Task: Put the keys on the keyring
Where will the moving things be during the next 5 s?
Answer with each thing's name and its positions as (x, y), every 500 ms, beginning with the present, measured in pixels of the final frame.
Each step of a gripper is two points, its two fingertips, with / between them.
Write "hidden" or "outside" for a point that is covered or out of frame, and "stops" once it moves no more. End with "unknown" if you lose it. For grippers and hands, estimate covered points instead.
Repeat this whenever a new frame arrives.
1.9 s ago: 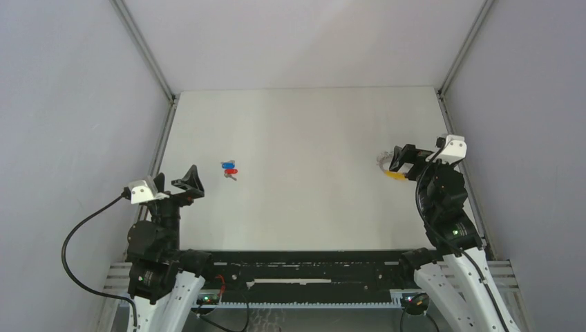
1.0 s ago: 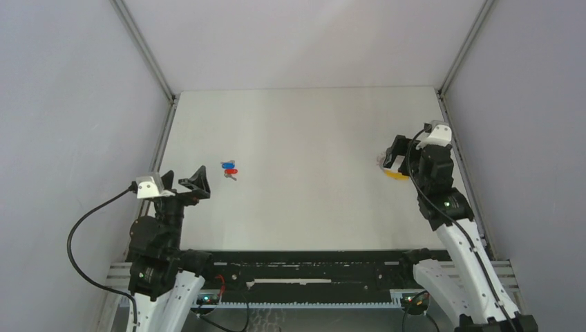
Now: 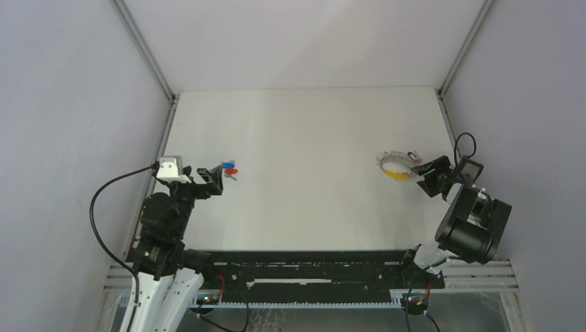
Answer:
large metal keyring with yellow grip: (397, 165) (397, 164) (390, 158) (381, 152) (365, 158) (339, 170) (320, 181) (314, 183) (310, 184) (306, 184) (295, 182)
robot's left gripper: (192, 166)/(220, 165) (192, 165)/(220, 164) (192, 165)/(220, 164) (192, 165)/(220, 164) (192, 165)/(220, 165) (208, 166)/(233, 168) (253, 178)/(271, 181) (277, 179)/(291, 181) (296, 173)/(303, 178) (301, 176)/(302, 177) (299, 179)/(299, 179)
robot's right gripper: (413, 168)/(419, 181) (412, 165)/(415, 174) (408, 160)/(412, 167) (396, 150)/(401, 156) (382, 155)/(382, 156) (354, 163)/(354, 163) (334, 166)/(334, 166) (324, 172)/(324, 172) (319, 172)/(319, 172) (321, 171)/(321, 171) (322, 176)/(327, 170)

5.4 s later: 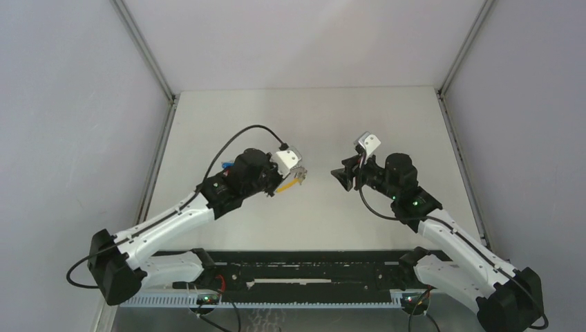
large metal keyring with yellow grip: (287, 180) (282, 181) (275, 184) (276, 185) (279, 186) (281, 186) (283, 188) (284, 188) (285, 186) (290, 189) (294, 195)
robot's left gripper: (285, 175)/(285, 175) (277, 178)/(277, 178) (275, 180)/(275, 180) (281, 180)/(281, 180) (283, 181)/(283, 181) (283, 182)/(283, 182) (284, 184)/(284, 184) (284, 184)/(284, 184) (286, 181)/(286, 181) (287, 183)/(287, 183) (291, 194)/(291, 194)
robot's right gripper: (331, 171)/(340, 162) (337, 171)/(347, 162) (323, 173)/(334, 163) (301, 176)/(310, 167) (298, 179)/(306, 173) (301, 176)/(305, 173) (301, 176)/(305, 173) (301, 178)/(304, 176) (313, 175)/(316, 174) (317, 193)/(323, 179) (306, 200)/(306, 183)

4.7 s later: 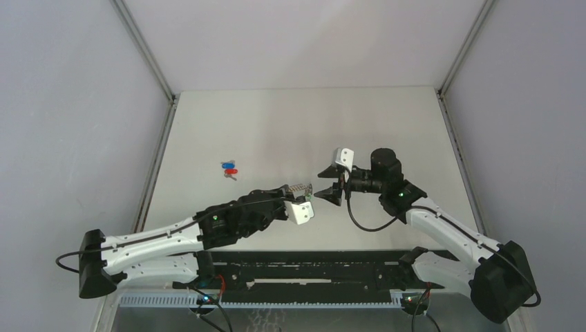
large metal keyring with yellow grip: (292, 193) (296, 197) (293, 195) (287, 178) (281, 165) (277, 165) stops
robot's left gripper: (289, 189)/(289, 189) (292, 196)/(292, 196) (289, 187)/(293, 196) (265, 164)/(285, 175) (272, 171)/(285, 165) (277, 160)/(282, 152) (282, 156)/(283, 153) (279, 154)/(281, 151) (285, 155)/(289, 155) (288, 161)/(292, 163) (285, 159)/(288, 159)
robot's right gripper: (314, 193)/(317, 176) (304, 197)/(304, 189) (305, 194)/(305, 192) (303, 179)/(304, 178) (296, 171)/(297, 170) (293, 171)/(293, 170) (289, 173)/(290, 172) (293, 180)/(300, 170) (308, 185)/(314, 173) (299, 192)/(301, 182) (298, 189)/(301, 180)

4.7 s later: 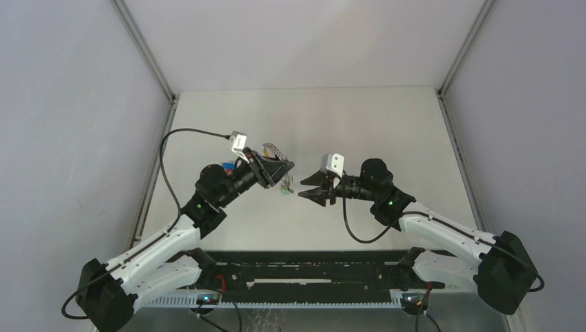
robot's left gripper: (288, 160)/(292, 162) (284, 160)/(287, 159) (283, 154)/(286, 154) (288, 157)/(290, 157) (291, 159)/(294, 160) (295, 164)/(297, 164) (294, 164)/(297, 165) (284, 159)/(287, 157) (276, 153)/(277, 150) stops
robot's right gripper: (298, 192)/(300, 183) (297, 188)/(300, 179) (296, 183)/(297, 178) (293, 179)/(294, 175) (294, 180)/(295, 177) (296, 182)/(297, 178) (298, 185)/(298, 183) (302, 178)/(302, 176) (294, 183)/(296, 180) (292, 174)/(293, 171) (293, 171)/(295, 169)

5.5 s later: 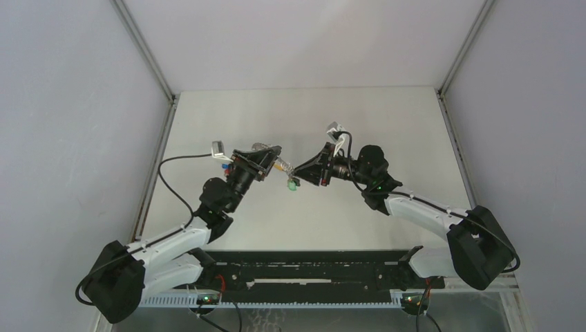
robot's left gripper: (279, 149)/(279, 146) (280, 149)/(280, 146) (282, 150)/(283, 148) (283, 151)/(283, 149) (288, 156)/(289, 154) stops
robot's right gripper: (294, 170)/(295, 168) (294, 170)/(296, 167) (295, 170)/(295, 168) (302, 169)/(303, 167) (304, 176)/(305, 174) (300, 181)/(301, 179) (300, 181)/(301, 179) (298, 179)/(299, 176) (299, 177)/(299, 176) stops

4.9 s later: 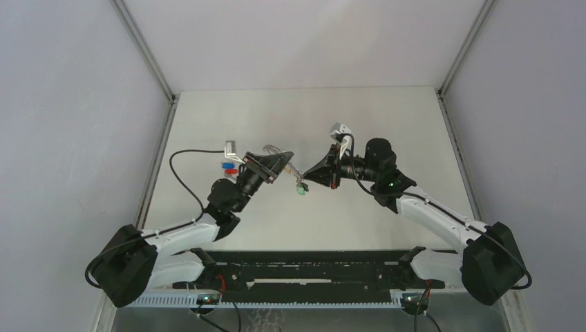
large metal keyring with yellow grip: (282, 161) (281, 161) (281, 161) (282, 161) (289, 164) (299, 170) (309, 177) (309, 183) (309, 191) (306, 191) (299, 186)
robot's left gripper: (291, 154)/(292, 152) (291, 154)/(292, 153) (291, 154)/(293, 153) (290, 154)/(292, 153) (288, 161)/(291, 159) (283, 172)/(290, 174) (285, 170)/(298, 180) (293, 163)/(299, 171) (300, 166)/(302, 173) (305, 172)/(305, 176) (307, 174)/(307, 174)
robot's right gripper: (302, 175)/(303, 175) (302, 175)/(302, 174) (301, 174)/(301, 173) (302, 171)/(302, 171) (308, 159)/(308, 158) (313, 154)/(313, 154) (312, 156)/(312, 155) (308, 162)/(308, 162) (306, 170)/(306, 169) stops

